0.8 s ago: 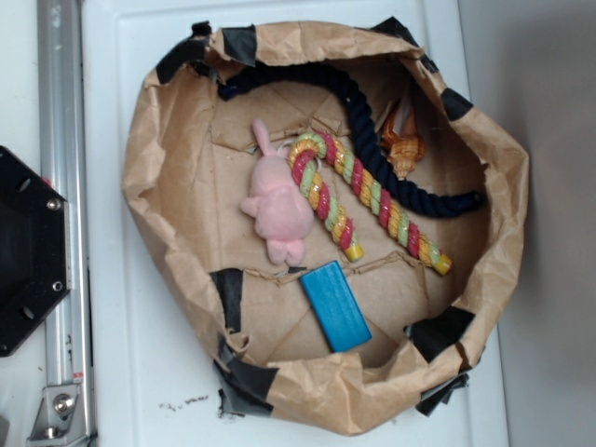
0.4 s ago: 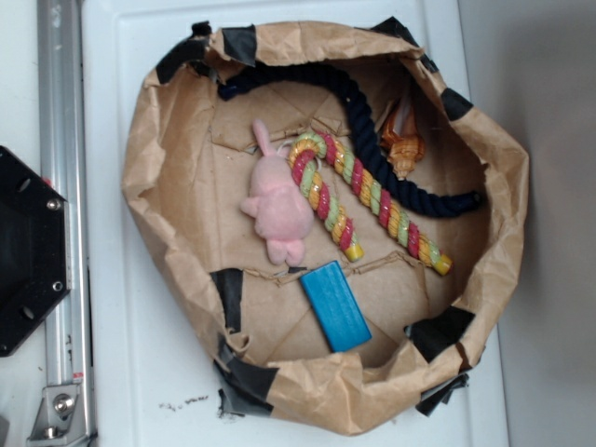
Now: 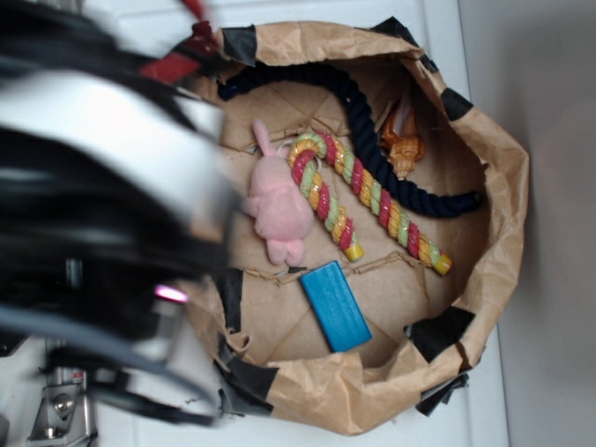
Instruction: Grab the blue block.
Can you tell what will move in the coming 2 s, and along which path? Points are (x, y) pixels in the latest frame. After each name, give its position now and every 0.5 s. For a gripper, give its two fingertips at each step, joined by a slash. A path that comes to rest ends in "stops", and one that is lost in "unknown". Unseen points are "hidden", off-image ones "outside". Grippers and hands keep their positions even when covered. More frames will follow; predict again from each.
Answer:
black robot gripper: (158, 121)/(149, 261) (260, 130)/(257, 258) (293, 186)/(256, 298) (334, 225)/(316, 338) (354, 265)/(340, 346)

